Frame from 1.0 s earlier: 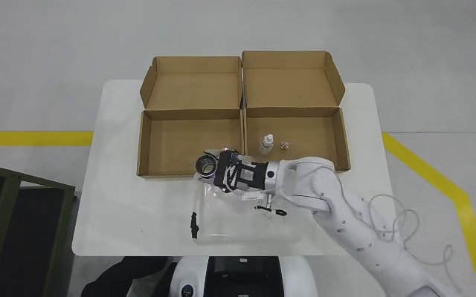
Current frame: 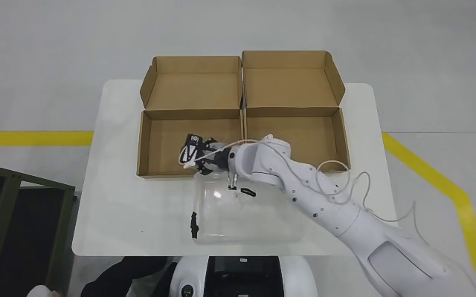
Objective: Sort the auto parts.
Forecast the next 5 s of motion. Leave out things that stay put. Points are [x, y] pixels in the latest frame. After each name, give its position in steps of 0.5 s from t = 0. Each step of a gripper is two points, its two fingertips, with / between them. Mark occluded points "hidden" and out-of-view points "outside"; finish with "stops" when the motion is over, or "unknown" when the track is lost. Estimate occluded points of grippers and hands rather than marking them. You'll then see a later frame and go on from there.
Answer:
robot's right gripper: [186, 164]/[192, 143] [189, 163]/[196, 143] [192, 163]/[199, 145] [193, 163]/[200, 143] [183, 170]/[196, 126] [193, 176]/[211, 121] [245, 158]/[277, 110] [296, 159]/[336, 124] [321, 180]/[363, 149] [329, 187]/[371, 158] [329, 187]/[371, 158]

